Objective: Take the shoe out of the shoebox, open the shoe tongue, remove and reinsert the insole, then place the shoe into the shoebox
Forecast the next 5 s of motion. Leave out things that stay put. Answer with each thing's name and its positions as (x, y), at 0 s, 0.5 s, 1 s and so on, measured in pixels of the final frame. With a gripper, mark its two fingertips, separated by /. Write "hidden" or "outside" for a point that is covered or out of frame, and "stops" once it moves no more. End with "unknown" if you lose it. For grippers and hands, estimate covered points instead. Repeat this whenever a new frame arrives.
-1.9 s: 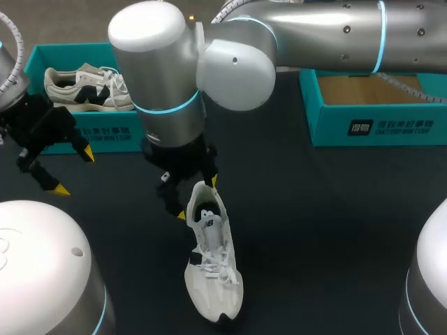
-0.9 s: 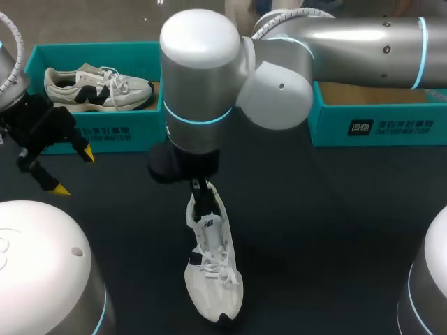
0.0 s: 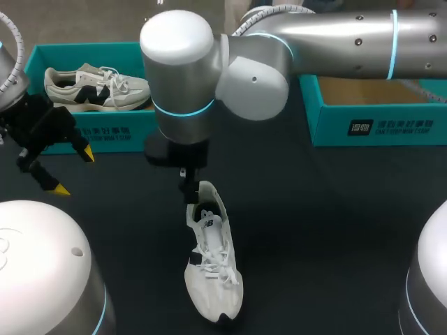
white sneaker: (213, 255) (213, 255) (213, 255) (217, 254) (232, 249) (230, 241) (247, 197) (259, 163) (261, 148) (271, 131) (319, 96)
right gripper: (193, 205)/(196, 172) (202, 214)/(203, 181) (206, 213)/(206, 183) (208, 209)/(208, 185) (204, 197)/(204, 189) (204, 185)/(205, 177) (220, 137)/(220, 129) (230, 101)/(230, 92) (231, 84)/(231, 76) (247, 67)/(247, 59) (303, 36)/(304, 28)

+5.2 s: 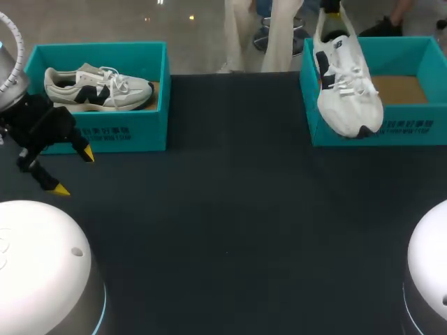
white sneaker: (347, 78) (356, 74) (364, 69) (388, 67) (395, 64) (389, 61) (384, 59) (382, 57) (382, 57) (388, 61) (391, 65)
right gripper: (334, 20)/(335, 12) (349, 17)/(350, 9) (364, 14)/(365, 7) (397, 18)/(402, 12) (413, 21)/(421, 17) (418, 25)/(427, 21) (423, 28)/(433, 26) (428, 30)/(438, 30) (434, 34)/(442, 34) (441, 39)/(446, 40) (444, 46)/(446, 47)

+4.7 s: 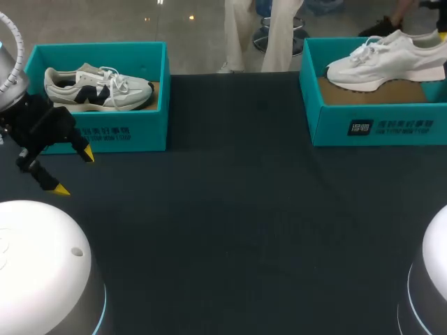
white sneaker: (390, 62) (392, 67) (392, 75) (393, 84) (388, 96) (384, 102) stops
right gripper: (444, 41)/(446, 42) (445, 50)/(446, 50) (444, 59)/(446, 60) (443, 71)/(446, 73) (437, 87)/(446, 89) (432, 96)/(440, 98) (431, 100)/(438, 102) (430, 100)/(437, 103) (428, 99)/(437, 101) (423, 93)/(445, 97) (413, 70)/(446, 74)

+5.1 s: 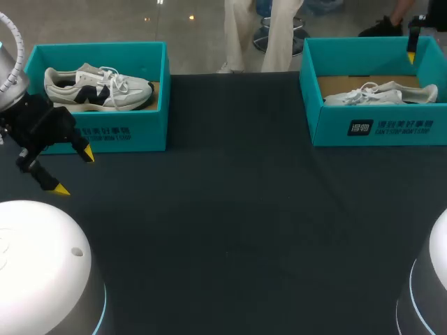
left gripper: (71, 195)/(94, 162) (54, 171)/(79, 140) (37, 148)/(65, 119) (20, 125)/(50, 97) (19, 125)/(50, 97) (17, 119)/(52, 97) (18, 105)/(54, 92) (20, 91)/(55, 88) (22, 80)/(57, 83) (27, 79)/(61, 82) (32, 78)/(65, 80)

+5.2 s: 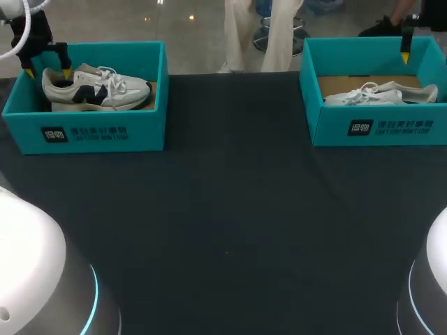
white sneaker: (96, 91) (97, 90) (99, 89) (101, 89) (94, 65) (87, 30) (84, 24) (104, 33) (157, 82) (182, 116) (183, 115)
left gripper: (34, 78)/(67, 80) (38, 78)/(62, 80) (42, 78)/(58, 80) (46, 78)/(53, 80) (33, 54)/(44, 56) (20, 19)/(32, 20) (12, 12)/(25, 13) (34, 24)/(46, 24) (84, 66)/(97, 66) (108, 98)/(119, 98) (107, 99)/(119, 100)

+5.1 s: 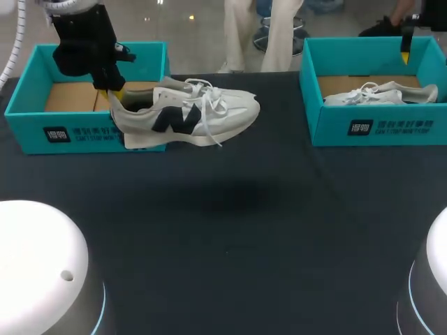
white sneaker: (183, 115) (222, 147) (240, 169) (245, 183) (247, 199) (244, 204) stops
left gripper: (107, 100)/(119, 100) (148, 134)/(158, 135) (170, 158)/(179, 158) (180, 172)/(190, 173) (184, 188)/(193, 189) (182, 190)/(194, 191) (168, 184)/(199, 184) (124, 192)/(167, 179) (109, 205)/(147, 181) (93, 214)/(124, 182) (80, 220)/(105, 181)

